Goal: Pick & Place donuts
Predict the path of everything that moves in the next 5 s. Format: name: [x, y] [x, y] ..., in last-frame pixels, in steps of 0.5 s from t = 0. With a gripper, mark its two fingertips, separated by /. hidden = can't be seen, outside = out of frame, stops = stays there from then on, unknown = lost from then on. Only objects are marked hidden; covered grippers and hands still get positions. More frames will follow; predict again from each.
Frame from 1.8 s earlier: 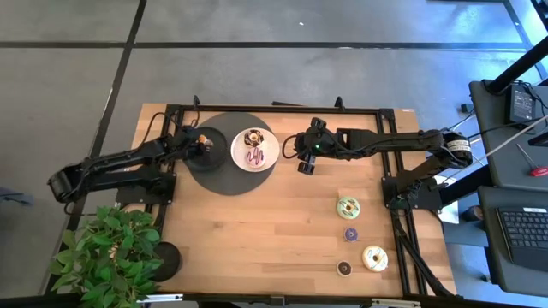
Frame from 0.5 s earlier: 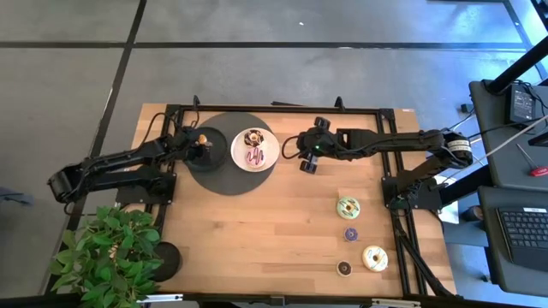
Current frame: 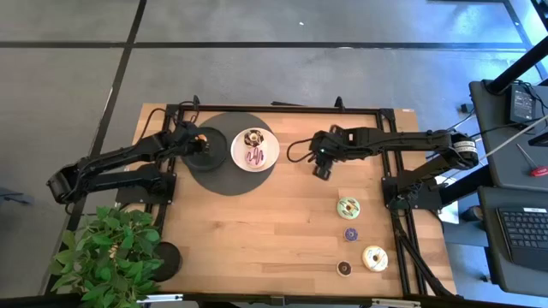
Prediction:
green iced donut: [348, 208] [348, 208] [348, 208] [318, 181] [289, 154] [277, 148] [269, 146] [268, 145] stops
robot's left gripper: [200, 144]/[205, 145] [224, 142]/[227, 145] [229, 145]/[232, 148] [228, 144]/[231, 148] [228, 144]/[231, 148] [228, 145]/[231, 148] [228, 145]/[231, 148] [228, 145]/[231, 148] [228, 145]/[231, 148] [226, 147]/[229, 151] [227, 150]/[230, 154]
robot's right gripper: [316, 158]/[320, 150] [347, 198]/[351, 191] [349, 208]/[353, 202] [335, 195]/[335, 194] [287, 146]/[287, 146] [273, 141]/[273, 140] [270, 142]/[270, 142] [270, 146]/[270, 142] [274, 140]/[274, 132] [305, 180]/[305, 171] [332, 214]/[332, 206]

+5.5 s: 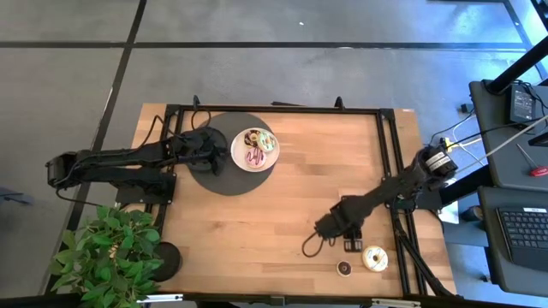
small purple donut: hidden hidden hidden [301, 156] [272, 143] [262, 146] [260, 146] [259, 146] [255, 145] [228, 149] [203, 151]
robot's left gripper: [228, 150]/[230, 154] [228, 150]/[230, 154] [229, 148]/[232, 152] [246, 153]/[247, 158] [259, 152]/[260, 158] [259, 143]/[262, 149] [256, 139]/[259, 144] [257, 142]/[259, 145] [253, 142]/[253, 142] [218, 152]/[218, 152] [195, 153]/[195, 153]
robot's right gripper: [353, 232]/[353, 225] [350, 234]/[350, 228] [350, 228]/[350, 227] [303, 156]/[303, 156] [277, 138]/[277, 137] [265, 142]/[265, 141] [264, 145]/[264, 145] [263, 145]/[263, 145] [274, 150]/[277, 143] [297, 161]/[299, 151] [299, 161]/[301, 152]

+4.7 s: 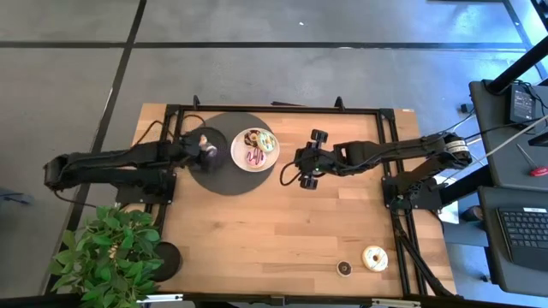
small purple donut: [211, 151] [198, 151] [196, 151] [196, 151] [196, 151] hidden hidden hidden hidden hidden hidden
robot's left gripper: [208, 153]/[208, 153] [194, 151]/[194, 151] [193, 155]/[193, 155] [192, 152]/[194, 152] [189, 150]/[194, 150] [187, 147]/[193, 147] [229, 145]/[232, 149] [242, 152]/[244, 158] [242, 152]/[245, 157] [242, 152]/[245, 158] [245, 160]/[246, 166]
robot's right gripper: [297, 161]/[299, 151] [299, 161]/[301, 152] [299, 161]/[301, 152] [299, 161]/[301, 152] [299, 161]/[301, 152] [308, 167]/[310, 157] [333, 225]/[331, 216] [344, 259]/[341, 250] [344, 268]/[342, 259] [345, 267]/[344, 262] [313, 216]/[313, 213]

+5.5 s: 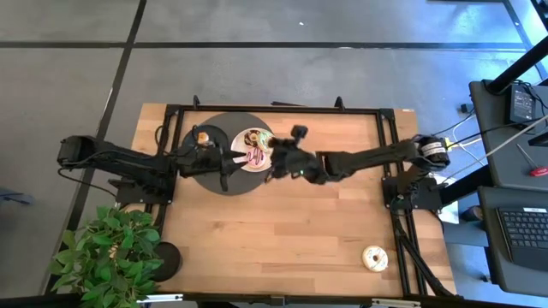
small chocolate donut: [271, 142] [261, 139] [252, 137] [252, 138] [247, 138] [226, 144] [205, 150] stops
robot's left gripper: [247, 155]/[248, 162] [250, 141]/[253, 147] [247, 133]/[251, 137] [250, 135]/[250, 136] [244, 133]/[244, 133] [220, 146]/[220, 146] [204, 156]/[204, 156] [196, 158]/[196, 158] [197, 161]/[197, 161] [197, 158]/[199, 158] [194, 156]/[200, 157]
robot's right gripper: [273, 141]/[273, 140] [253, 134]/[253, 133] [256, 134]/[256, 133] [256, 136]/[257, 135] [266, 137]/[269, 129] [284, 153]/[286, 144] stops

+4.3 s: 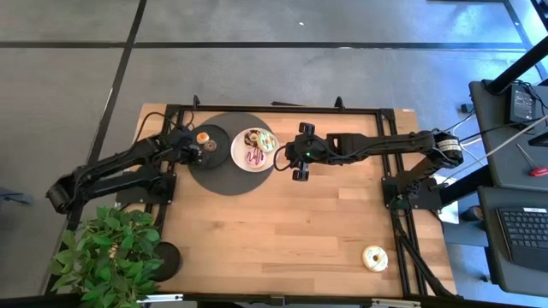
robot's left gripper: [198, 158]/[199, 158] [195, 156]/[199, 157] [191, 154]/[198, 155] [193, 146]/[203, 148] [190, 153]/[200, 155] [189, 150]/[199, 152] [189, 147]/[199, 149] [203, 138]/[211, 142] stops
robot's right gripper: [287, 155]/[288, 146] [287, 155]/[288, 146] [287, 155]/[288, 146] [295, 158]/[296, 149] [302, 161]/[304, 152] [312, 168]/[313, 159] [334, 184]/[337, 176] [360, 235]/[362, 227] [374, 254]/[375, 245] stops

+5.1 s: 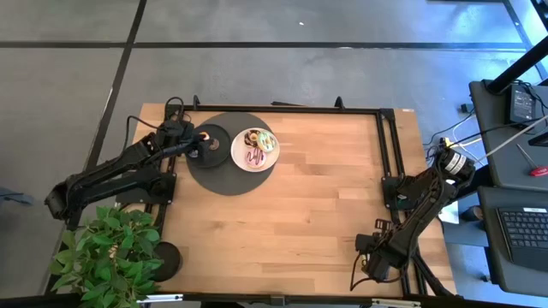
white iced donut: [375, 258] [361, 249] [325, 204] [288, 159] [259, 122] [259, 120] [259, 121] [257, 122] [256, 123] [255, 125] [251, 131]
robot's left gripper: [206, 137]/[213, 141] [207, 138]/[214, 142] [226, 132]/[230, 141] [246, 136]/[250, 146] [248, 129]/[254, 136] [251, 132]/[256, 138] [250, 130]/[254, 135] [249, 130]/[253, 133] [246, 127]/[249, 130] stops
robot's right gripper: [376, 254]/[377, 246] [369, 239]/[369, 238] [307, 152]/[308, 152] [276, 115]/[276, 115] [262, 117]/[263, 117] [265, 113]/[266, 113] [263, 117]/[263, 117] [262, 119]/[262, 118] [257, 127]/[257, 127] stops

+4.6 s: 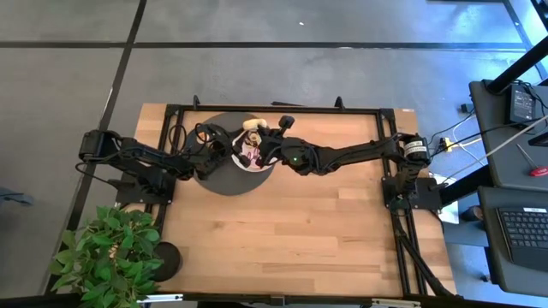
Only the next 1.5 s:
white iced donut: [254, 125] [250, 132] [245, 140] [241, 147]
robot's left gripper: [247, 127]/[249, 129] [246, 128]/[247, 128] [245, 140]/[245, 140] [232, 148]/[232, 148]
robot's right gripper: [256, 128]/[256, 128] [256, 131]/[259, 125] [282, 139]/[285, 132] [288, 140]/[290, 134]

